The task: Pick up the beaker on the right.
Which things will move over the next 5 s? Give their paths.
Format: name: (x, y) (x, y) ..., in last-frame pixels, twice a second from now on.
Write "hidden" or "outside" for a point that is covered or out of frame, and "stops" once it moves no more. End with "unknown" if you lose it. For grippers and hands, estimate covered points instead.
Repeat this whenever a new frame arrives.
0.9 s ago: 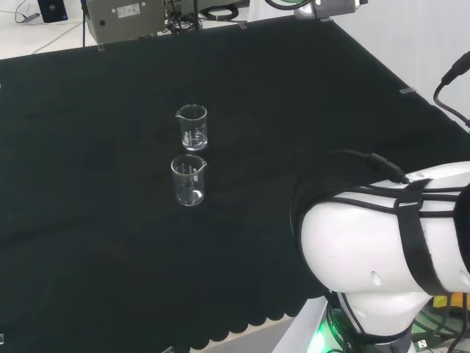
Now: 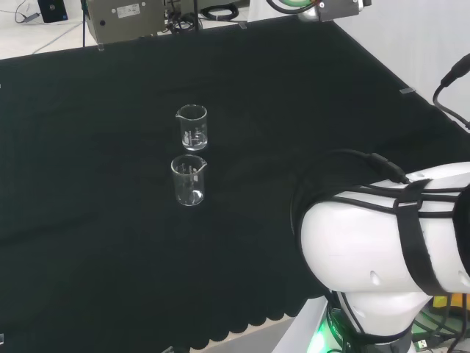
robot's hand: outside outside (251, 1) (253, 22) (250, 53) (251, 59) (233, 71) (229, 86) (206, 102) (204, 103) (195, 106)

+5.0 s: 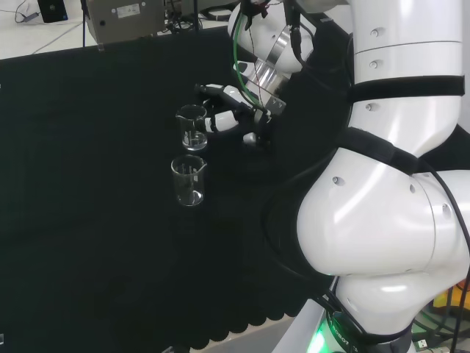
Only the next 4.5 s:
glass beaker with clear liquid: (193, 128) (193, 128) (193, 128) (193, 127) (192, 127) (193, 126) (196, 125) (201, 121) (206, 108) (212, 102)
robot's hand: (195, 106) (191, 109) (192, 115) (189, 115) (184, 113) (181, 115) (184, 121) (191, 115) (192, 103) (202, 99)

